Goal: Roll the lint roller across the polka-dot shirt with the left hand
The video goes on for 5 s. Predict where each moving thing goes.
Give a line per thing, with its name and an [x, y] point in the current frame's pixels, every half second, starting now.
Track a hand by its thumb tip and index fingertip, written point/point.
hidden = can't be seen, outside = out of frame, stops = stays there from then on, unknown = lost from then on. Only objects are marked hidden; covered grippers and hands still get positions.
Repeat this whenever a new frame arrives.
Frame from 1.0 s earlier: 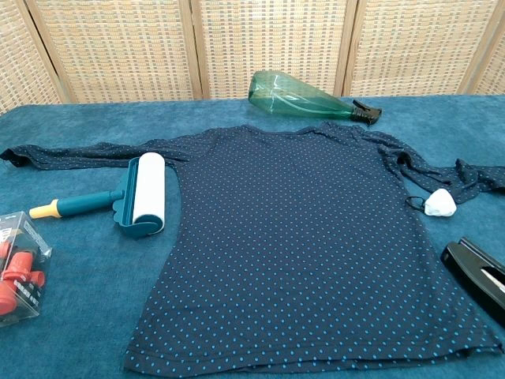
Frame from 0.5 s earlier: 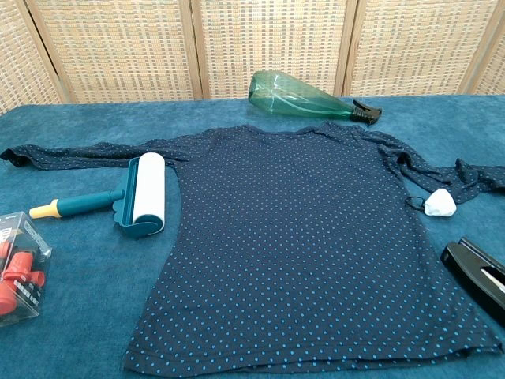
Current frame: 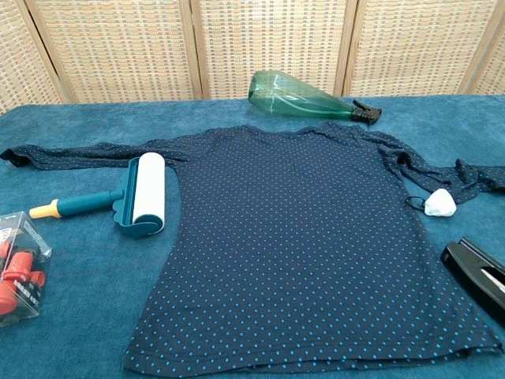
teal lint roller with white roll: [125, 197] [125, 197] [125, 197] [125, 197] [125, 197] [125, 197] [125, 197] [129, 186] [147, 156] [177, 159] [205, 170]
left robot hand: outside outside [9, 159]/[15, 126] [30, 182]/[33, 154] [49, 201]/[51, 176] [70, 212]/[73, 189] [75, 211]/[81, 192] [79, 201]/[86, 182] [92, 163]/[101, 144] [125, 160]/[134, 144] [155, 165]/[164, 149]

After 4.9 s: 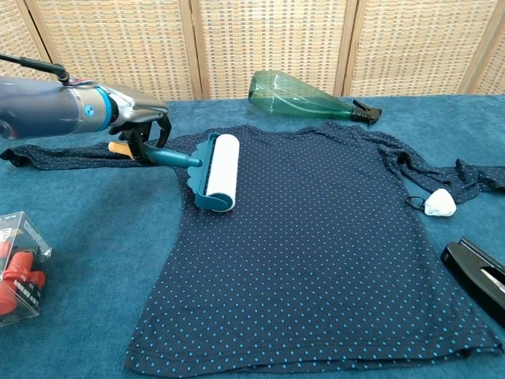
teal lint roller with white roll: [200, 169] [225, 173] [274, 179] [265, 180] [206, 176] [188, 174] [246, 177] [263, 180] [215, 176] [166, 171] [153, 180]
left robot hand: [150, 163]/[159, 148] [177, 169]/[185, 152] [225, 179]/[231, 161] [216, 180]/[223, 163] [157, 175]/[166, 158] [140, 173]/[149, 156] [197, 178]/[204, 160] [214, 181]/[221, 163] [167, 175]/[176, 158] [116, 168]/[124, 152] [103, 174]/[115, 155]

